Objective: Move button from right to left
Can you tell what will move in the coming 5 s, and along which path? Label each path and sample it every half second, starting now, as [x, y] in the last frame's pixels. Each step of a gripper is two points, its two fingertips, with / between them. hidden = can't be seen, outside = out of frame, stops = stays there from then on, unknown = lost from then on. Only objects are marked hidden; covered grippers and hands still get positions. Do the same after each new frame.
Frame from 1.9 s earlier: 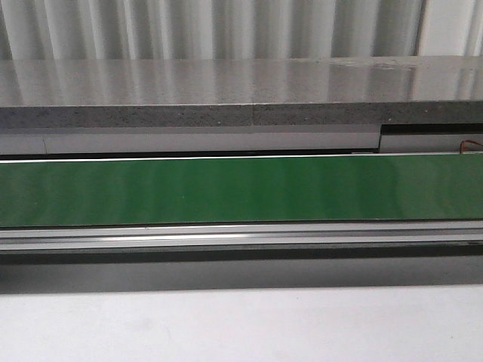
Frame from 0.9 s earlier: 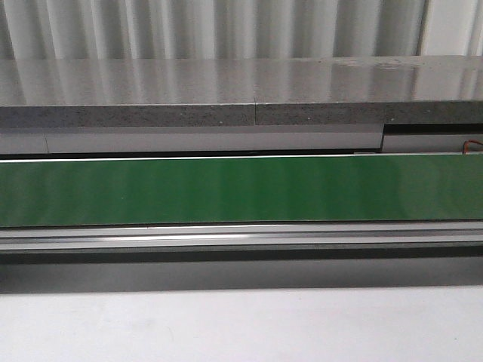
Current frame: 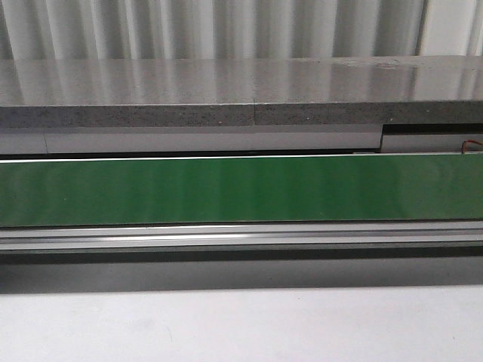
yellow push button switch: hidden hidden hidden hidden hidden hidden hidden hidden hidden [481, 163] [471, 172]

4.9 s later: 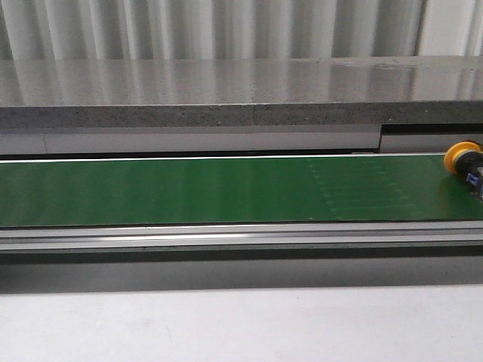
yellow push button switch: [475, 171] [452, 174] [427, 176] [400, 176] [371, 177] [342, 177] [312, 178] [283, 178] [254, 179] [225, 180] [195, 181]
robot's left gripper: outside outside outside outside outside outside outside outside outside outside outside/[51, 121]

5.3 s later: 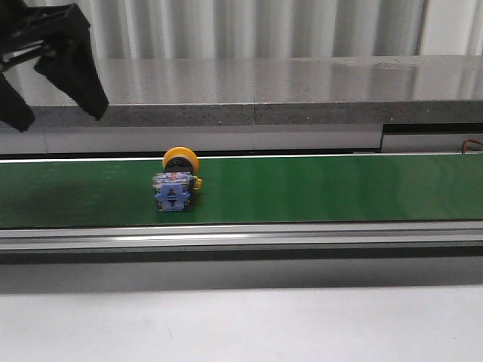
yellow push button switch: [177, 181] [147, 182] [115, 183] [95, 183] [62, 128] hidden hidden hidden hidden hidden hidden
robot's left gripper: [45, 147]/[102, 139] [83, 169]/[139, 159] [92, 198]/[148, 189] [103, 210]/[130, 207] [36, 138]/[63, 133] outside outside outside outside outside outside

